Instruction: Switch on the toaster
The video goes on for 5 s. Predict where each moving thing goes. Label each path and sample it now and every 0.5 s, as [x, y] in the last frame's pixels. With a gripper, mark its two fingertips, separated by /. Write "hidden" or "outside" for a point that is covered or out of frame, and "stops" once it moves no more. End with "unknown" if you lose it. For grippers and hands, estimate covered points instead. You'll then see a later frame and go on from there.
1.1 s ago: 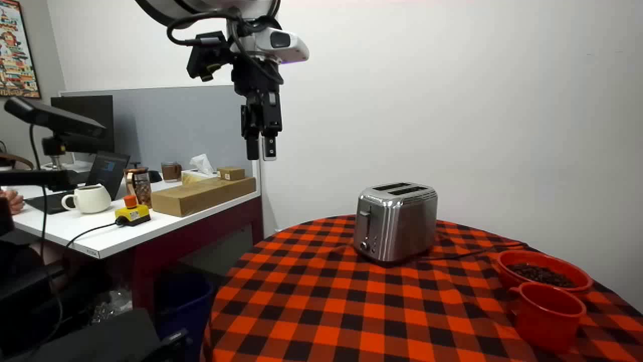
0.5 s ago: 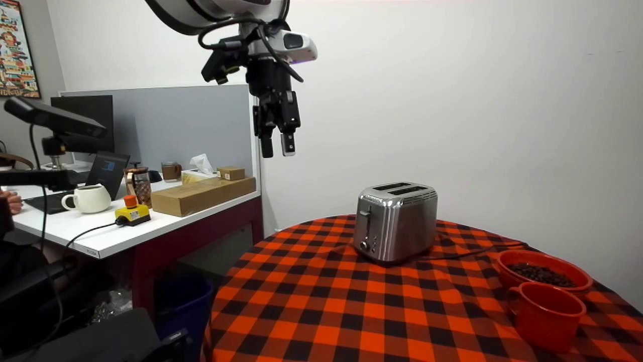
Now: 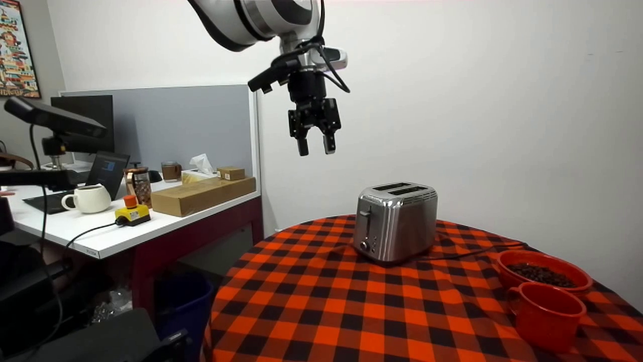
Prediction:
toaster lever: [364, 212] [364, 212] [364, 212] [364, 212] [364, 215] [364, 225] [364, 234] stops
gripper: [331, 154]/[307, 156] [353, 170]/[328, 172] [352, 192]/[343, 191] [360, 200]/[360, 200] [367, 211]/[367, 211] [367, 221]/[367, 221] [367, 234]/[366, 234] [366, 234]/[365, 234] [358, 236]/[343, 235] [339, 219]/[315, 217] unknown

